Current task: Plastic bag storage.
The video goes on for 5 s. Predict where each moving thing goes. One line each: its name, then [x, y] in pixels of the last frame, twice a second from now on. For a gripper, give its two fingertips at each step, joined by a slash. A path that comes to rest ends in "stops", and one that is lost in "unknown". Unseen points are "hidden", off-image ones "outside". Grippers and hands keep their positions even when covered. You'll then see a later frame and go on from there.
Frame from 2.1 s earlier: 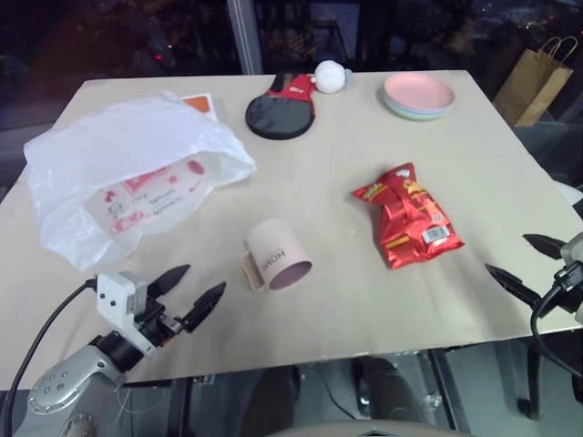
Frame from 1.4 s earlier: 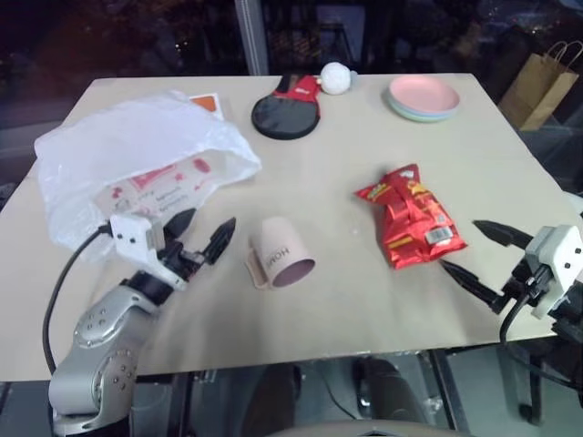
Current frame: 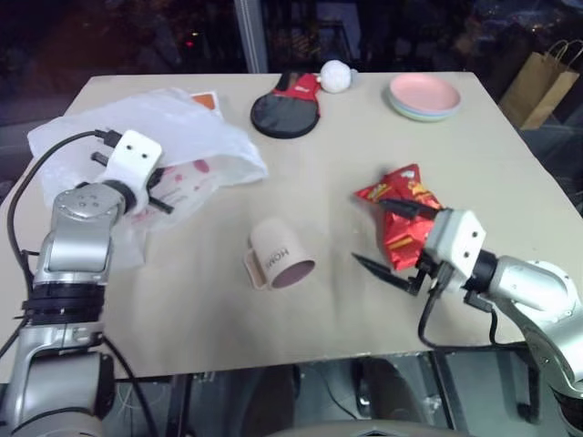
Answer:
white plastic bag: [142, 169] [204, 173] [202, 173] [202, 173] [202, 172] [202, 171] [203, 171] [210, 174] [238, 181] [249, 178] [255, 176]
pink mug: [277, 255] [277, 255] [277, 255] [279, 251] [285, 247] [286, 249] [286, 244] [281, 213] [255, 174] [249, 172] [255, 176]
left gripper: [138, 161]/[165, 168] [220, 149]/[225, 152] [212, 145]/[218, 147] [213, 146]/[218, 149] [212, 144]/[218, 147] [214, 142]/[220, 145] [215, 141]/[220, 144] [221, 138]/[227, 141] [254, 137]/[260, 140] [263, 138]/[269, 141] [261, 135]/[267, 137]
right gripper: [352, 253]/[377, 201] [316, 264]/[330, 218] [316, 278]/[328, 230] [307, 255]/[322, 213] [326, 244]/[341, 203] [318, 282]/[329, 242] [294, 258]/[300, 241] [290, 227]/[294, 223] [257, 183]/[263, 177] [256, 177]/[270, 162] [311, 201]/[339, 172]

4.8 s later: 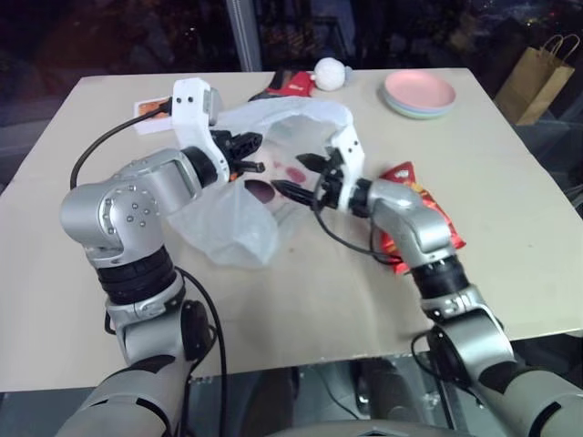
white plastic bag: [252, 177] [260, 175] [259, 178] [258, 181] [256, 179] [253, 175] [252, 178] [253, 179] [246, 180] [239, 181] [244, 182]
red snack packet: [410, 218] [410, 218] [405, 217] [399, 216] [383, 214] [370, 220] [366, 233] [366, 229] [325, 213] [284, 198] [280, 199]
left gripper: [258, 135]/[263, 137] [267, 135]/[272, 137] [264, 136]/[270, 139] [262, 137]/[267, 140] [257, 136]/[263, 139] [251, 134]/[257, 137] [254, 134]/[260, 137] [257, 135]/[262, 137] [265, 142]/[271, 145] [273, 148]/[279, 152] [275, 156]/[281, 160]
right gripper: [271, 182]/[296, 157] [371, 229]/[404, 195] [396, 234]/[415, 214] [422, 240]/[427, 233] [417, 231]/[419, 227] [408, 236]/[412, 233] [379, 266]/[383, 263] [372, 248]/[376, 245] [334, 229]/[338, 226] [296, 209]/[300, 207] [283, 209]/[290, 200]

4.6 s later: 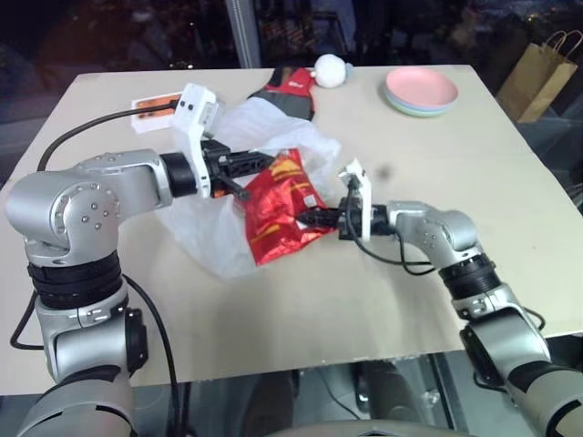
white plastic bag: [240, 182] [244, 182] [248, 181] [250, 181] [247, 182] [245, 182] [234, 184] [230, 185] [234, 180] [237, 175] [240, 168]
red snack packet: [285, 208] [279, 197] [273, 186] [271, 185] [271, 186] [271, 187] [270, 188] [269, 193] [270, 190] [271, 188] [271, 184]
left gripper: [271, 156]/[276, 159] [276, 156]/[282, 160] [282, 156]/[287, 160] [281, 155]/[286, 158] [273, 151]/[278, 154] [270, 149]/[275, 152] [261, 157]/[274, 165] [212, 270]/[225, 290] [237, 258]/[247, 270] [261, 221]/[266, 220] [212, 187]/[218, 188]
right gripper: [294, 217]/[298, 214] [280, 208]/[288, 197] [265, 198]/[277, 180] [274, 195]/[296, 169] [307, 189]/[336, 162] [330, 172]/[353, 157] [343, 156]/[352, 151] [351, 161]/[355, 157] [352, 163]/[356, 159] stops

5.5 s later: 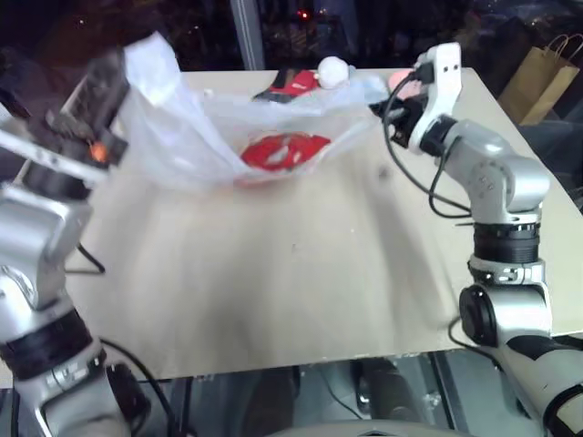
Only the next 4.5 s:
white plastic bag: [246, 127] [360, 123] [387, 125] [387, 122] [384, 121] [379, 119] [374, 117] [367, 108] [344, 101] [351, 171]
red snack packet: [282, 156] [330, 157] [383, 151] [386, 149] [385, 149] [382, 150] [379, 150] [361, 147] [314, 139] [350, 175]
left gripper: [117, 50]/[126, 52] outside [235, 128]/[246, 133] [294, 148]/[305, 152] [332, 160]/[344, 163] [328, 154]/[350, 158] [331, 143]/[356, 146] [330, 101]/[337, 103] [238, 25]/[245, 25] [278, 124]/[284, 127]
right gripper: [369, 106]/[373, 103] outside outside outside outside outside outside outside outside [441, 139]/[446, 135]

